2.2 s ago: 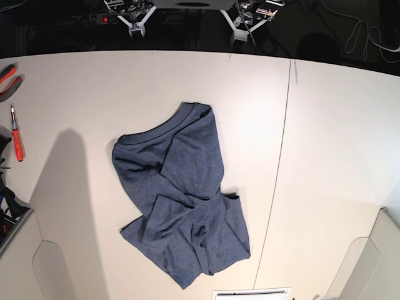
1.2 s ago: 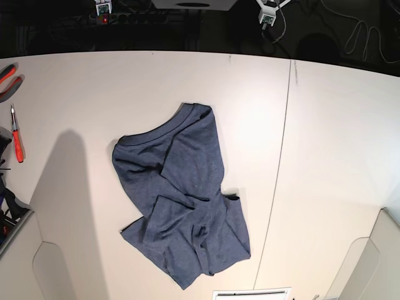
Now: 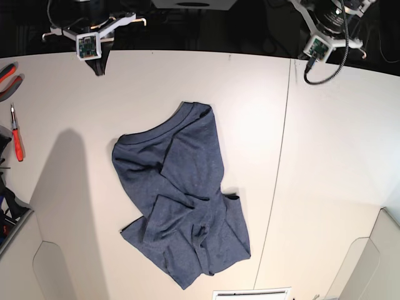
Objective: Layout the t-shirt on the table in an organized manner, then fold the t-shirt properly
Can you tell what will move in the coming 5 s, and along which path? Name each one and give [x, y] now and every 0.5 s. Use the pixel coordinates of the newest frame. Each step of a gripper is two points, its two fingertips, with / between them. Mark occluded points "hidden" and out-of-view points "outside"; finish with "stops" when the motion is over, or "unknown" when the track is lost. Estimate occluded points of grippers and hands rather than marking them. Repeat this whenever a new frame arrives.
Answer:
dark blue t-shirt: [183, 195] [183, 195] [183, 195] [183, 195] [183, 195] [173, 195] [163, 194] stops
robot's left gripper: [296, 54]/[295, 54] [303, 127]/[302, 127] [272, 153]/[272, 153] [265, 154]/[251, 146] [265, 155]/[251, 147] [265, 155]/[251, 147] [264, 155]/[250, 147] [231, 180]/[211, 165] [198, 183]/[180, 170] [173, 180]/[158, 167] [162, 171]/[147, 158]
robot's right gripper: [103, 70]/[103, 70] [92, 169]/[91, 169] [122, 189]/[122, 189] [188, 215]/[169, 220] [173, 211]/[170, 212] [122, 232]/[121, 232] [64, 231]/[52, 230] [111, 188]/[99, 190] [133, 140]/[124, 143] [135, 136]/[127, 140] [137, 134]/[130, 137]

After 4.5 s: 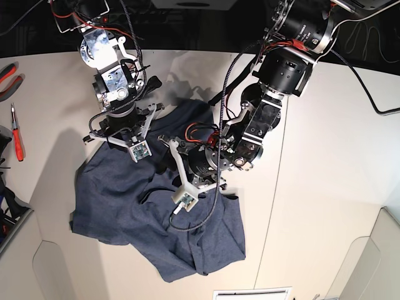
dark blue t-shirt: [163, 194] [163, 194] [163, 194] [164, 194] [164, 194] [172, 183] [165, 177] [161, 175] stops
robot's left gripper: [173, 180]/[158, 167] [162, 171]/[147, 158] [171, 176]/[155, 164] [172, 171]/[172, 171] [221, 171]/[220, 171] [256, 134]/[255, 134] [269, 127]/[255, 124] [280, 131]/[264, 129] [280, 134]/[264, 132] [282, 143]/[265, 141] [265, 157]/[245, 153]
robot's right gripper: [135, 136]/[127, 140] [137, 134]/[130, 137] [137, 134]/[130, 137] [137, 134]/[130, 137] [133, 135]/[128, 138] [127, 135]/[122, 137] [109, 140]/[104, 142] [81, 171]/[75, 172] [192, 148]/[187, 151] [193, 138]/[188, 141] [181, 118]/[177, 121]

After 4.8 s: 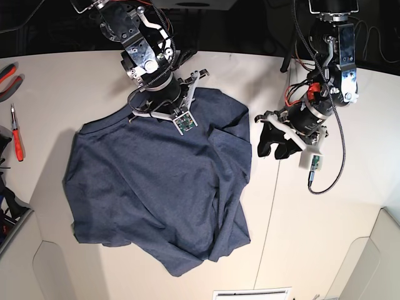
dark blue t-shirt: [161, 175] [161, 175] [161, 175] [161, 175] [161, 175] [165, 177] [172, 175] [171, 172] [167, 170] [145, 158] [137, 152]
robot's left gripper: [274, 154]/[256, 150] [255, 159]/[237, 155] [253, 162]/[252, 162] [256, 152]/[243, 150] [257, 160]/[256, 160] [278, 172]/[277, 172] [322, 186]/[307, 182] [319, 186]/[304, 182] [307, 185]/[292, 182] [309, 188]/[294, 184] [302, 186]/[286, 182]
robot's right gripper: [184, 122]/[179, 125] [179, 114]/[175, 117] [173, 113]/[171, 115] [173, 112]/[170, 114] [173, 112]/[170, 114] [172, 113]/[170, 114] [171, 113]/[168, 114] [188, 145]/[185, 147] [203, 138]/[202, 138] [146, 98]/[146, 99] [110, 139]/[110, 139]

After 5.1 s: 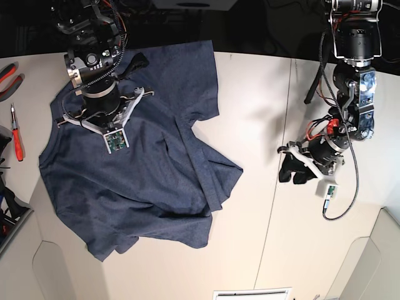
dark blue t-shirt: [136, 152] [134, 152] [133, 152] [125, 148] [118, 144] [117, 143] [117, 143] [117, 143] [117, 143] [116, 144] [124, 143]
robot's left gripper: [292, 179]/[277, 176] [242, 198]/[225, 191] [234, 183]/[227, 180] [179, 199]/[178, 198] [117, 163]/[105, 148] [184, 180]/[170, 171] [178, 166]/[166, 160] [165, 163]/[164, 163] [172, 163]/[160, 156] [164, 162]/[164, 162] [189, 184]/[188, 183]
robot's right gripper: [114, 138]/[114, 138] [97, 114]/[96, 114] stops

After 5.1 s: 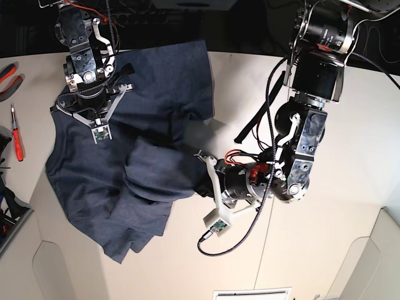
dark blue t-shirt: [126, 143] [139, 151] [153, 159] [155, 157] [156, 155] [156, 154] [157, 154] [157, 154] [157, 154] [157, 154] [165, 156]
robot's left gripper: [199, 185]/[198, 184] [229, 225]/[228, 224] [303, 237]/[302, 237] [322, 211]/[308, 203] [290, 204]/[279, 197] [288, 219]/[271, 210] [289, 207]/[289, 207] [291, 210]/[291, 210] [300, 208]/[288, 207] [286, 201]/[274, 199] [296, 213]/[295, 212]
robot's right gripper: [98, 114]/[97, 115] [98, 114]/[97, 114] [97, 114]/[96, 114] [97, 114]/[96, 114] [95, 157]/[94, 157] [92, 165]/[92, 165] [97, 158]/[97, 158] [101, 158]/[101, 159] stops

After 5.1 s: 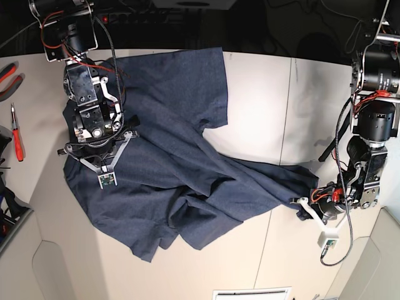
dark blue t-shirt: [167, 157] [171, 153] [172, 147] [170, 143] [168, 141] [167, 141] [166, 141] [167, 141] [168, 141] [167, 139] [166, 137]
robot's left gripper: [302, 209]/[301, 209] [328, 188]/[327, 188] [327, 148]/[326, 148] [338, 124]/[332, 122] [348, 172]/[342, 172] [278, 200]/[272, 198] [260, 236]/[248, 232] [228, 230]/[216, 226] [239, 207]/[229, 204] [226, 229]/[225, 229] [219, 160]/[218, 160]
robot's right gripper: [99, 156]/[99, 157] [98, 156]/[98, 156] [98, 156]/[97, 156] [92, 156]/[92, 156] [86, 181]/[86, 181] [154, 181]/[154, 181] [147, 114]/[147, 114] [145, 105]/[145, 105] stops

